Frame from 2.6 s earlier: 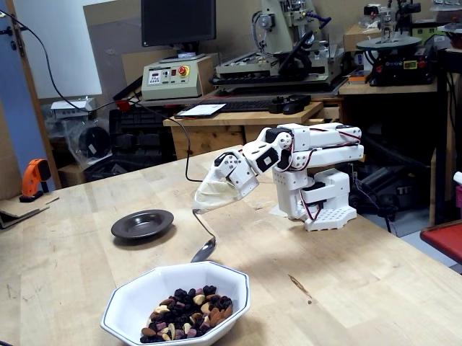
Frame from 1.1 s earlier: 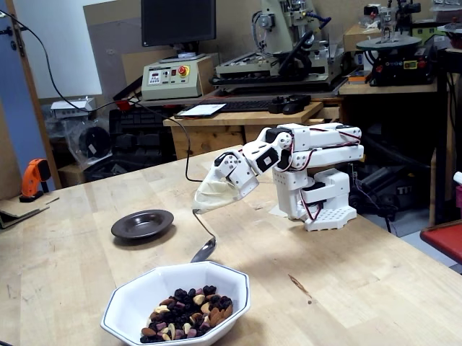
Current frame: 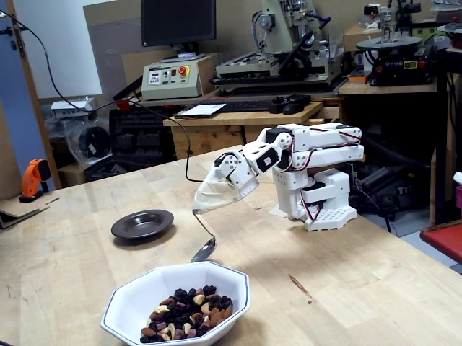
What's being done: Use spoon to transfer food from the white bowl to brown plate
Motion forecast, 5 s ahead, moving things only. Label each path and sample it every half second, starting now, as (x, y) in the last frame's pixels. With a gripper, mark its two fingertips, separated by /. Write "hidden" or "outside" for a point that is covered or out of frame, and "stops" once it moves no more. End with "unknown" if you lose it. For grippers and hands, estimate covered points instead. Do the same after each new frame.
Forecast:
bent metal spoon: (205, 240) (205, 240) (205, 240) (205, 240) (200, 204) (204, 183) (224, 188) (216, 204) (202, 211) (191, 226) (193, 242)
taped white gripper: (193, 209)/(197, 213) (193, 209)/(197, 213) (193, 209)/(197, 213) (193, 209)/(197, 213) (192, 169)/(196, 174) (197, 146)/(201, 151) (211, 149)/(215, 154) (201, 164)/(205, 169) (187, 169)/(192, 174) (173, 187)/(178, 191) (175, 205)/(179, 209)

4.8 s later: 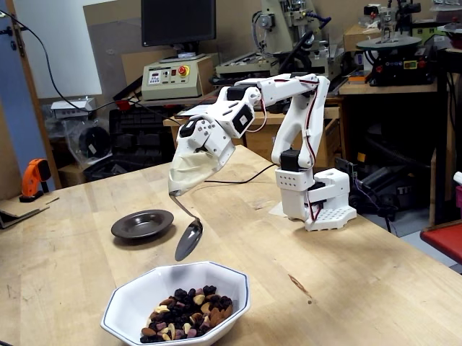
bent metal spoon: (188, 229) (201, 260) (199, 271) (201, 272) (204, 272) (204, 273) (198, 278) (192, 282) (189, 286) stops
white octagonal bowl: (176, 306) (176, 306) (176, 306) (179, 303) (182, 300) (184, 298) (183, 299) (182, 300) (179, 301) (175, 303) (175, 303)
taped white gripper: (170, 191)/(175, 195) (181, 227)/(186, 231) (179, 238)/(183, 241) (182, 239)/(186, 243) (184, 241)/(189, 245) (185, 243)/(190, 247) (182, 246)/(186, 250) (178, 250)/(182, 254) (178, 252)/(182, 257) stops

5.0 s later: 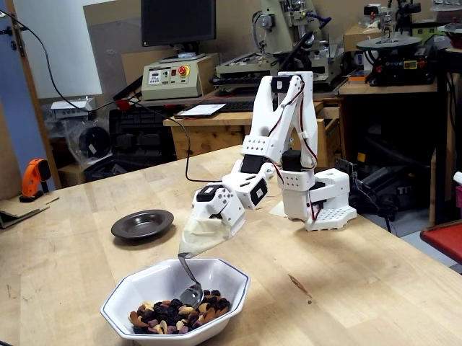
bent metal spoon: (190, 288) (177, 267) (169, 254) (167, 250) (151, 226) (124, 193) (112, 179) (112, 169) (113, 166) (130, 187) (134, 191)
small portion of dark raisins: (175, 305) (164, 286) (157, 275) (155, 270) (138, 244) (110, 207) (99, 191) (101, 180) (102, 176) (120, 197) (125, 201)
taped white gripper: (180, 253)/(185, 258) (171, 227)/(175, 233) (165, 212)/(169, 218) (164, 208)/(167, 213) (152, 184)/(156, 189) (131, 153)/(134, 159) (120, 143)/(122, 149) (120, 135)/(122, 141) (120, 132)/(122, 138) (132, 155)/(134, 160) (135, 160)/(137, 165)

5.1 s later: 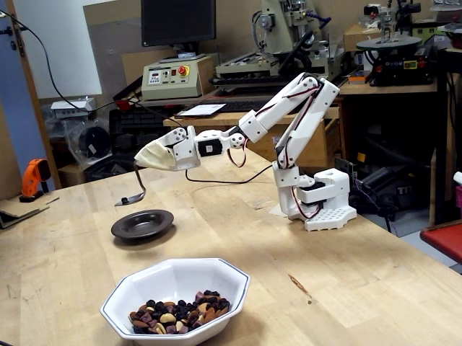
bent metal spoon: (134, 191) (136, 188) (150, 204) (154, 207) (149, 198) (147, 188) (147, 176) (159, 175) (181, 189) (187, 197) (184, 196)
small portion of dark raisins: (125, 200) (127, 197) (138, 218) (142, 229) (140, 230) stops
taped white gripper: (135, 159)/(137, 164) (137, 156)/(139, 161) (145, 172)/(148, 177) (148, 175)/(150, 180) (146, 166)/(148, 171) (146, 155)/(149, 160) (149, 142)/(152, 147) (160, 139)/(162, 144) (177, 152)/(180, 157) (182, 159)/(186, 164) (182, 159)/(186, 164)

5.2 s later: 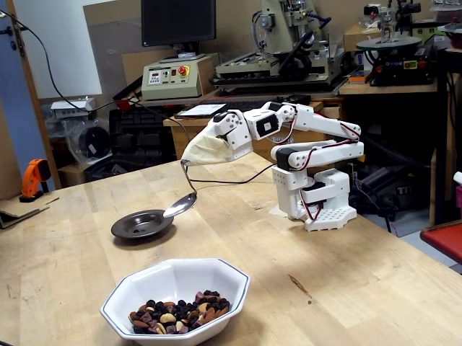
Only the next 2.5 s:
bent metal spoon: (183, 196) (183, 195) (188, 207) (201, 237) stops
taped white gripper: (182, 159)/(186, 164) (182, 159)/(186, 164) (185, 173)/(189, 178) (193, 208)/(197, 213) stops

